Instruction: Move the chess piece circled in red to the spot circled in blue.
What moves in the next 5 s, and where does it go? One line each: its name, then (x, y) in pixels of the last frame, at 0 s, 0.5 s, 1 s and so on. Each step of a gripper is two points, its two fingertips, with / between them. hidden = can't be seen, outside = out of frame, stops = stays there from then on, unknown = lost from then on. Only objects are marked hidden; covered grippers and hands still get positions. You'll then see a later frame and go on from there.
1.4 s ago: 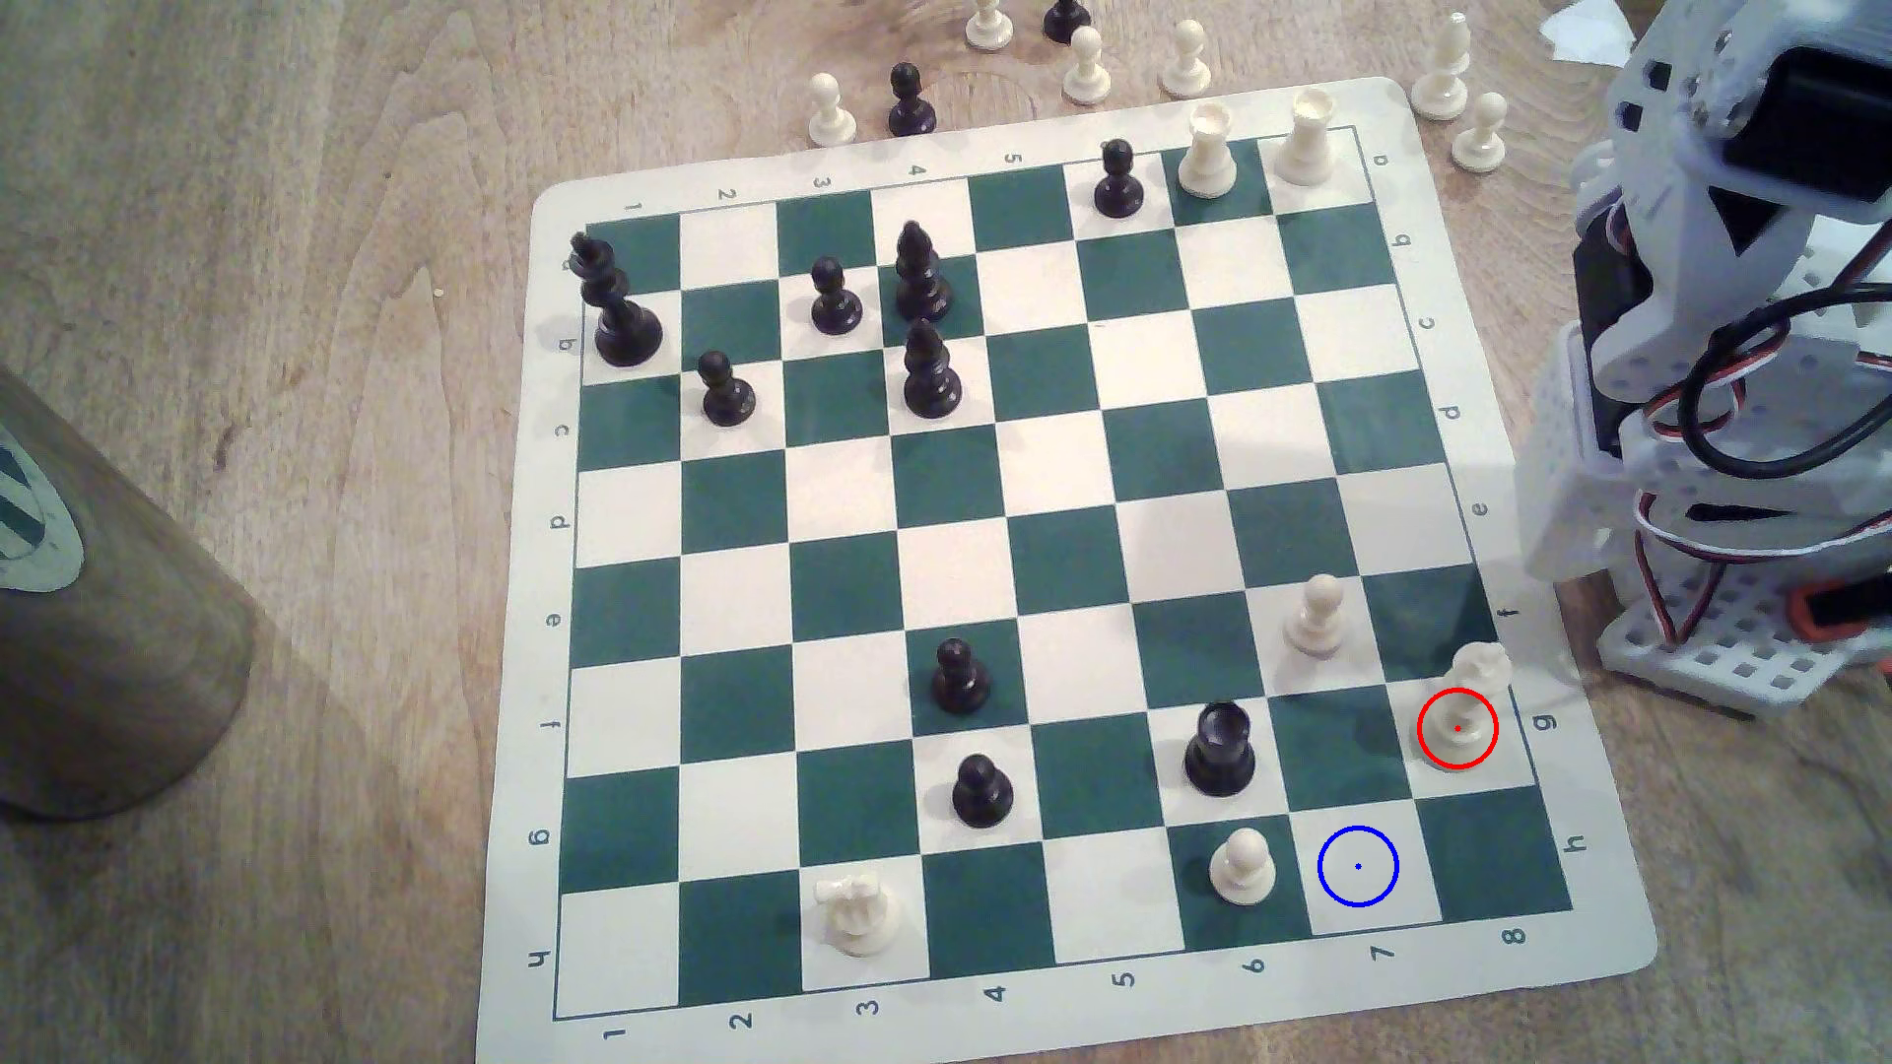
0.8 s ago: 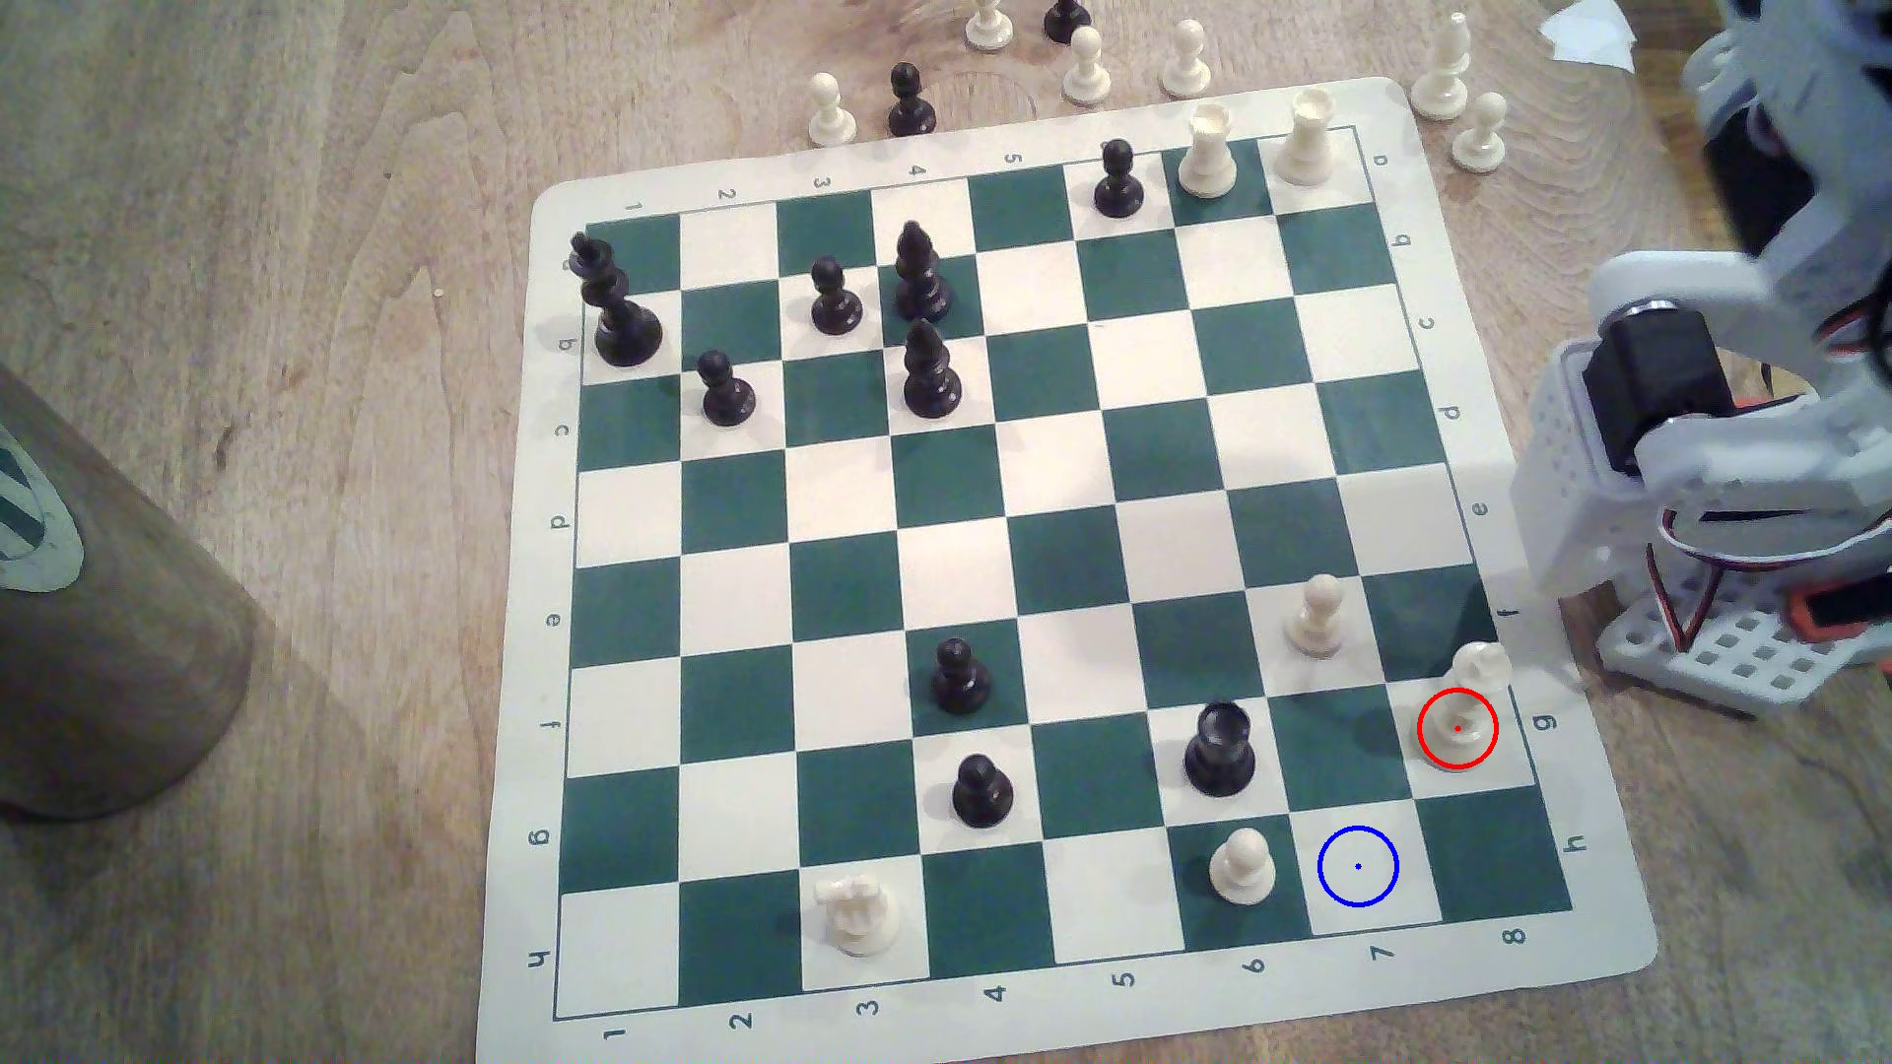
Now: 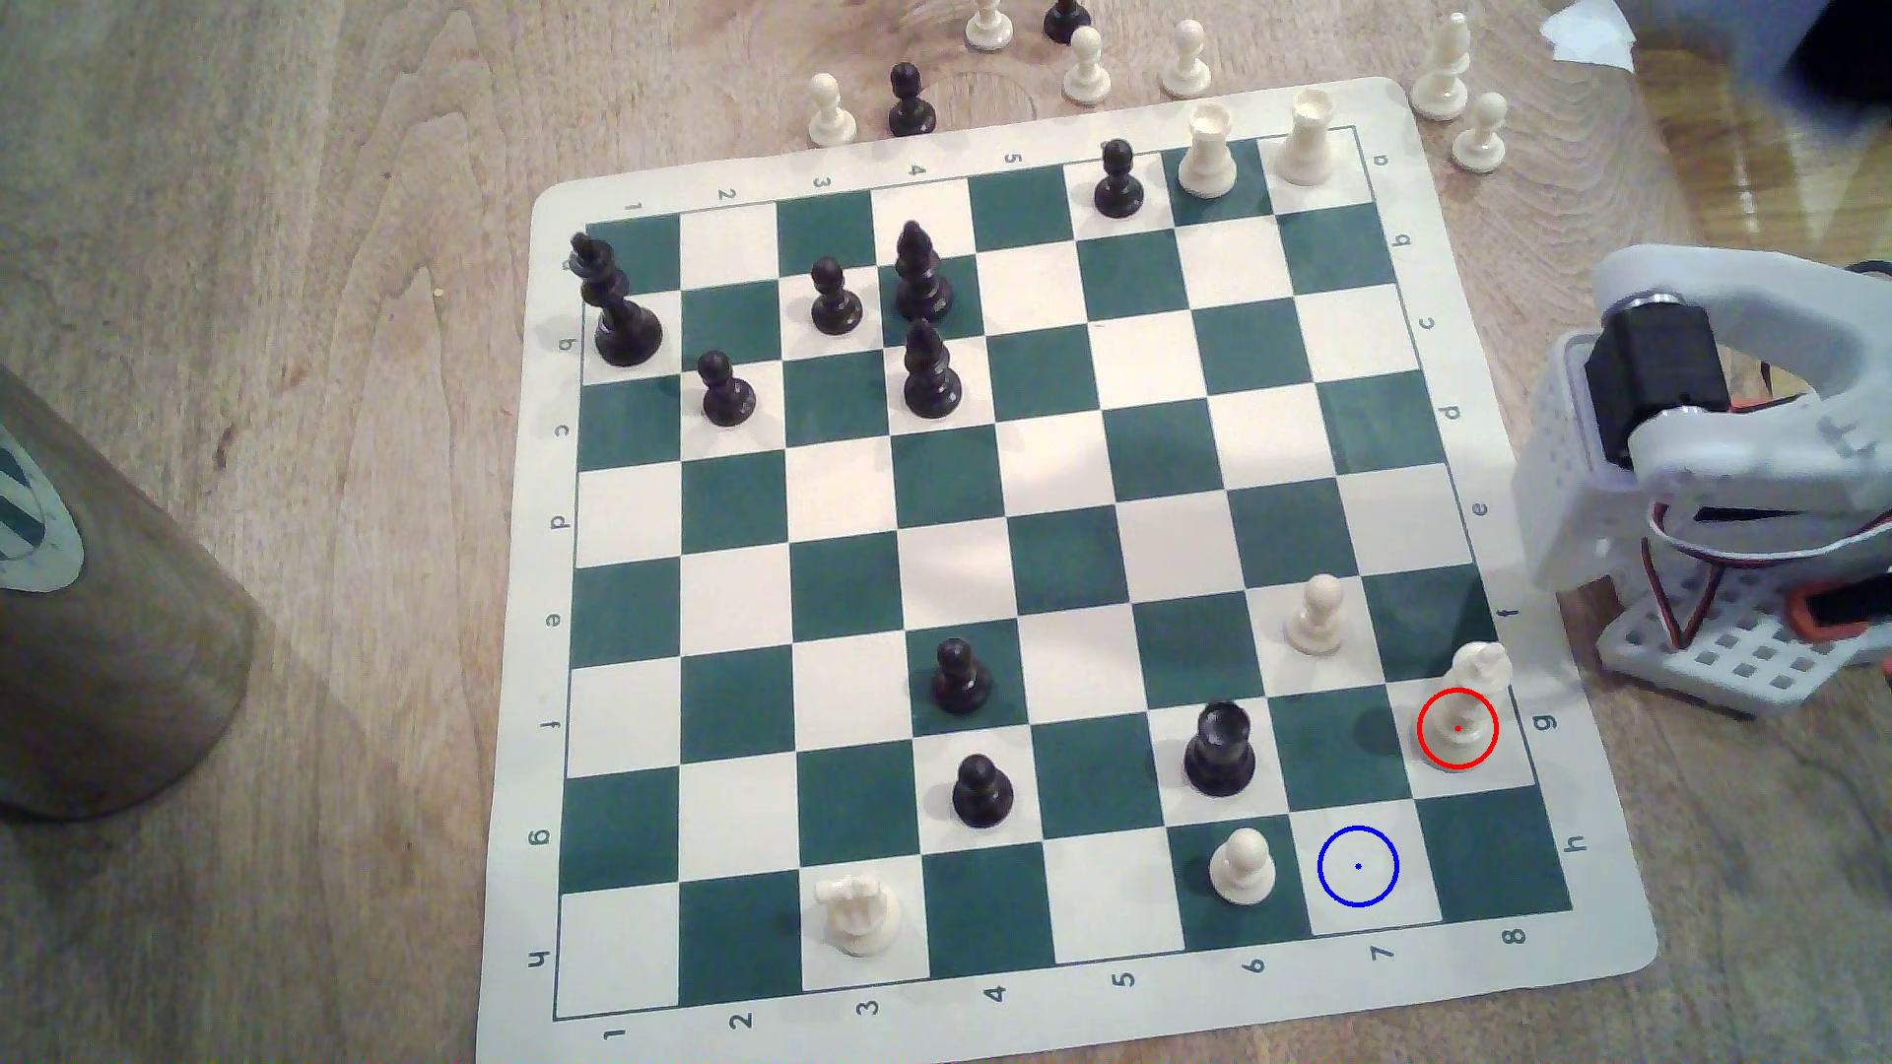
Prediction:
white chess king: (1466, 703) (1466, 703) (1466, 703) (1466, 703) (1466, 703) (1466, 703) (1467, 700) (1468, 682) (1461, 682) (1422, 751) (1382, 820)
gripper: outside (1462, 465)/(1462, 465) (1482, 601)/(1545, 665) (1464, 650)/(1526, 714) (1444, 657)/(1503, 719) (1468, 649)/(1522, 701) (1441, 668)/(1483, 713) (1452, 663)/(1469, 680) (1453, 665)/(1472, 683) (1400, 778)/(1420, 797) (1345, 866)/(1364, 886)

